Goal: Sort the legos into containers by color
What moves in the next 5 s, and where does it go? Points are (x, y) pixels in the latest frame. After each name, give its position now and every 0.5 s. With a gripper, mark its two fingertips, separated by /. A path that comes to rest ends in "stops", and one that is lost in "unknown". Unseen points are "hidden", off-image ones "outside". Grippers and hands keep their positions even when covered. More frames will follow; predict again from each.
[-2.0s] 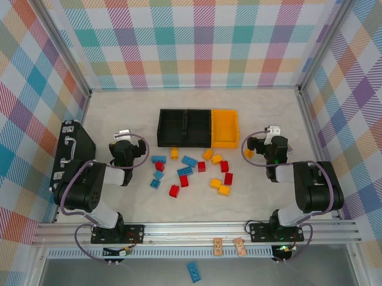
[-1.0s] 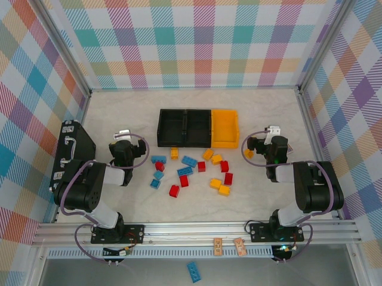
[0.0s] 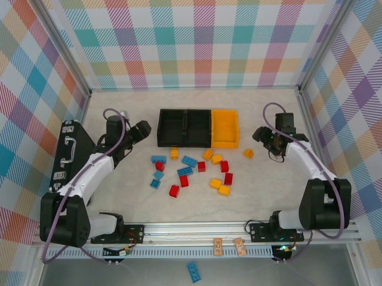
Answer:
yellow lego brick: (248, 153) (248, 153) (249, 153) (251, 154) (243, 146) (233, 136) (229, 134) (229, 136) hidden hidden (229, 136)
robot's left gripper: (135, 133)/(147, 126) (174, 158)/(187, 157) (179, 162)/(193, 162) (180, 163)/(193, 164) (179, 160)/(192, 160) (176, 158)/(190, 157) (175, 158)/(189, 156) (175, 158)/(189, 157) (175, 159)/(189, 158) (172, 171)/(185, 169) (165, 181)/(178, 179)
robot's right gripper: (257, 136)/(269, 145) (245, 149)/(257, 158) (245, 151)/(255, 158) (249, 154)/(254, 158) (240, 139)/(246, 142) (221, 133)/(227, 135) (221, 133)/(228, 135) (218, 129)/(228, 131) (222, 131)/(232, 132) (212, 155)/(223, 154) (207, 174)/(218, 170)

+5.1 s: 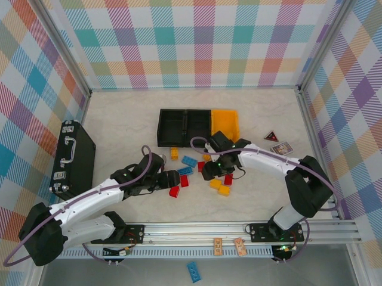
yellow lego brick: (215, 184) (216, 186) hidden hidden hidden hidden (219, 136) hidden hidden hidden hidden
robot's left gripper: (164, 181)/(178, 179) (164, 184)/(177, 181) (165, 185)/(178, 182) (171, 178)/(184, 175) (181, 169)/(194, 167) (181, 170)/(194, 168) (179, 169)/(192, 167) (161, 172)/(175, 170) (146, 177)/(160, 175) (148, 182)/(162, 182) (152, 184)/(161, 184)
robot's right gripper: (206, 177)/(217, 173) (206, 188)/(216, 183) (208, 187)/(214, 184) (211, 155)/(217, 154) (218, 131)/(224, 131) (220, 131)/(226, 131) (219, 131)/(227, 131) (213, 133)/(223, 133) (201, 160)/(210, 157) (200, 168)/(208, 166) (197, 169)/(205, 167)

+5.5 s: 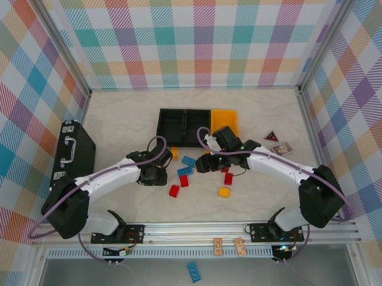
red lego brick: hidden (202, 167) (202, 167) (202, 167) (202, 167) (202, 167) (202, 167) (202, 167) (202, 165) (201, 152) (197, 131)
robot's left gripper: (155, 181)/(161, 180) (163, 153)/(169, 153) (167, 133)/(173, 132) (166, 131)/(175, 130) (166, 133)/(175, 132) (165, 144)/(175, 143) (162, 164)/(172, 162) (160, 172)/(170, 169) (161, 172)/(171, 169) (163, 170)/(172, 167) (165, 169)/(175, 166)
robot's right gripper: (197, 169)/(205, 167) (194, 152)/(204, 151) (196, 150)/(206, 150) (196, 150)/(206, 150) (198, 152)/(208, 151) (200, 152)/(211, 152) (199, 162)/(211, 161) (196, 164)/(206, 164) (200, 165)/(206, 165) (198, 147)/(204, 147) (194, 128)/(199, 128)

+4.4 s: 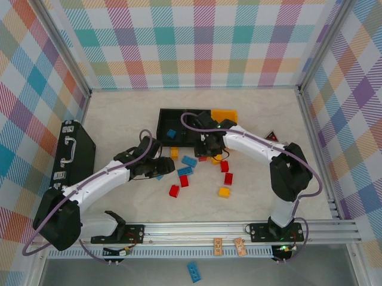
red lego brick: (202, 157) (198, 131) (197, 132) (191, 134) stops
yellow lego brick: (224, 192) (224, 192) (224, 192) (224, 192) (224, 192) (224, 192) (224, 192) (224, 192) (225, 187) (225, 155) (223, 130)
robot's left gripper: (162, 171)/(172, 168) (165, 169)/(174, 166) (166, 170)/(176, 167) (166, 170)/(175, 167) (168, 171)/(178, 168) (177, 177)/(187, 176) (179, 182)/(189, 182) (181, 184)/(191, 185) (182, 183)/(192, 184) (184, 174)/(194, 174) (184, 171)/(195, 171)
robot's right gripper: (200, 154)/(205, 154) (194, 128)/(200, 128) (193, 130)/(199, 130) (193, 129)/(202, 128) (204, 135)/(214, 134) (218, 160)/(232, 161) (220, 188)/(235, 189) (218, 192)/(230, 193) (221, 190)/(230, 190) (221, 154)/(230, 155) (217, 127)/(225, 128)

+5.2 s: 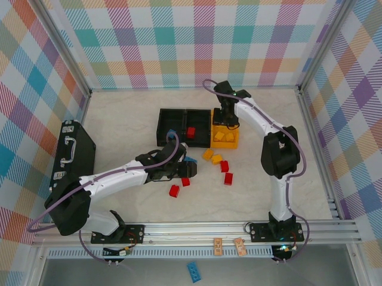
red lego brick: (229, 179) (229, 179) (229, 179) (229, 179) (229, 179) (228, 179) (227, 179) (227, 179) (221, 166) (205, 139) (199, 132)
robot's left gripper: (184, 170)/(194, 170) (184, 170)/(194, 170) (183, 170)/(194, 170) (179, 168)/(191, 167) (175, 170)/(186, 170) (179, 179)/(190, 180) (181, 181)/(192, 182) (181, 182)/(192, 183) (177, 176)/(189, 176) (168, 170)/(179, 167) (165, 173)/(177, 170)
robot's right gripper: (218, 124)/(226, 124) (219, 124)/(227, 125) (218, 123)/(228, 124) (221, 121)/(232, 122) (224, 148)/(235, 150) (225, 172)/(238, 173) (222, 177)/(231, 179) (223, 178)/(229, 179) (220, 163)/(226, 163) (200, 134)/(205, 134) (196, 130)/(201, 130)

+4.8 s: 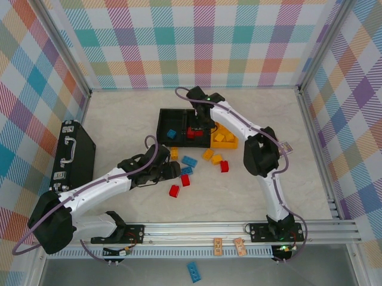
red lego brick: (174, 191) (174, 191) (174, 191) (174, 191) (174, 191) (174, 191) (173, 188) hidden (198, 138) (199, 127) (199, 131)
robot's left gripper: (165, 172)/(177, 170) (164, 174)/(176, 171) (164, 173)/(175, 170) (161, 177)/(173, 175) (165, 184)/(177, 184) (169, 188)/(179, 190) (171, 185)/(177, 187) (185, 159)/(191, 159) (194, 135)/(200, 135) (196, 124)/(202, 125) (194, 124)/(203, 125)
robot's right gripper: (196, 129)/(201, 129) (196, 131)/(203, 131) (195, 130)/(204, 129) (199, 136)/(209, 135) (209, 160)/(218, 160) (215, 175)/(224, 175) (212, 173)/(221, 174) (212, 164)/(221, 165) (218, 158)/(228, 160) (222, 157)/(231, 160) (223, 157)/(232, 160)

